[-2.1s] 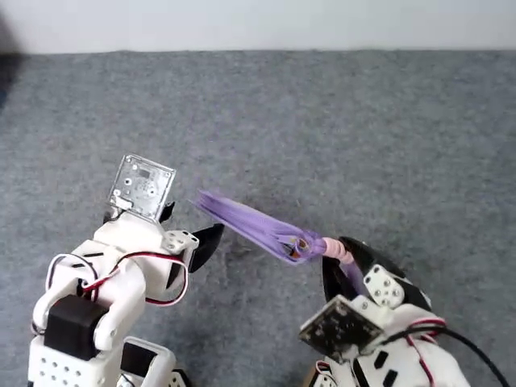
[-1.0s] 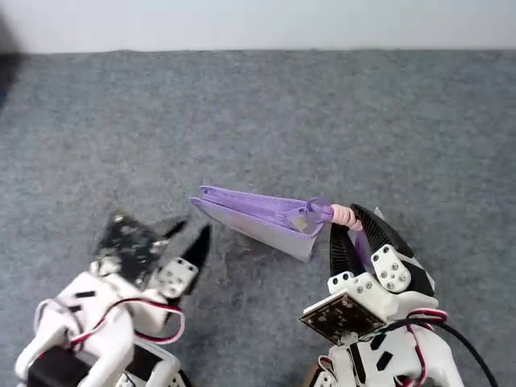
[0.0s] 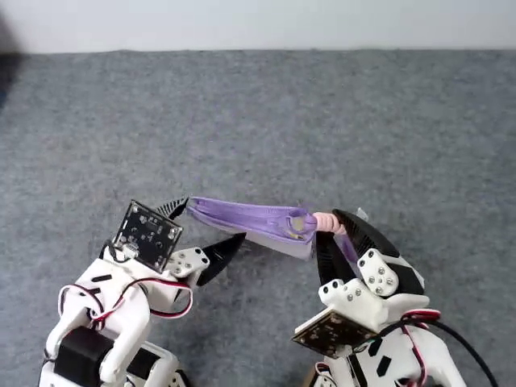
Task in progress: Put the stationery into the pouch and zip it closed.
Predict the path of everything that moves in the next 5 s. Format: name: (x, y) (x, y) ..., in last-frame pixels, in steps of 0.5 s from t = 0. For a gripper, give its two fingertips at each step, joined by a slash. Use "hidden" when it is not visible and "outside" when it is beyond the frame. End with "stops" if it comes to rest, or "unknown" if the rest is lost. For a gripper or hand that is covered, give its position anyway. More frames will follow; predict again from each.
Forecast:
purple mesh zipper pouch: (254, 225) (275, 217) (295, 209) (298, 207) (296, 206) (297, 206) (298, 206) (299, 206) (297, 210) (296, 218) (293, 234)
left gripper: (189, 198)/(246, 233) (210, 227)/(243, 244) (214, 239)/(244, 258) (218, 231)/(257, 262) (235, 225)/(277, 259) (248, 222)/(281, 251) (259, 221)/(282, 240) (271, 220)/(284, 230) (271, 223)/(281, 232) (265, 223)/(288, 243) (229, 201)/(278, 235)
right gripper: (318, 225)/(333, 210) (330, 212)/(346, 198) (335, 203)/(352, 190) (331, 203)/(347, 191) (327, 204)/(343, 191) (339, 194)/(356, 182) (356, 182)/(373, 170) (372, 169)/(390, 158) (412, 153)/(427, 147) (431, 146)/(440, 145) (402, 161)/(411, 160)

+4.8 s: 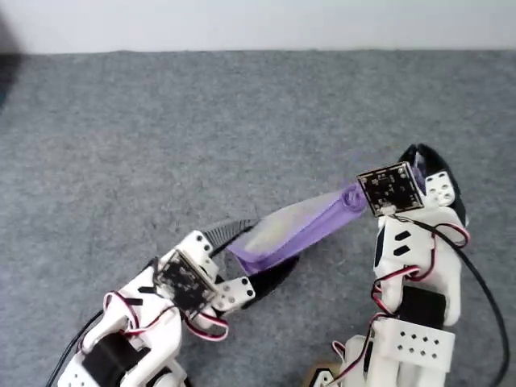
purple mesh zipper pouch: (295, 228) (290, 243) (288, 268) (284, 293) (281, 295) stops
pale yellow highlighter: (278, 230) (278, 239) (278, 250) (280, 266) (280, 268) stops
cream highlighter: (268, 227) (268, 235) (265, 247) (265, 261) (264, 263) stops
left gripper: (259, 220)/(299, 256) (185, 173)/(245, 202) (154, 193)/(211, 205) (154, 222)/(203, 225) (161, 240)/(206, 241) (158, 241)/(203, 241) (155, 243)/(199, 242) (153, 255)/(174, 257) (153, 258)/(168, 261) stops
right gripper: (413, 145)/(421, 144) (387, 185)/(397, 183) (386, 209)/(400, 208) (366, 237)/(393, 236) (352, 255)/(386, 249) (354, 254)/(390, 253) (356, 253)/(394, 256) (349, 253)/(383, 255) stops

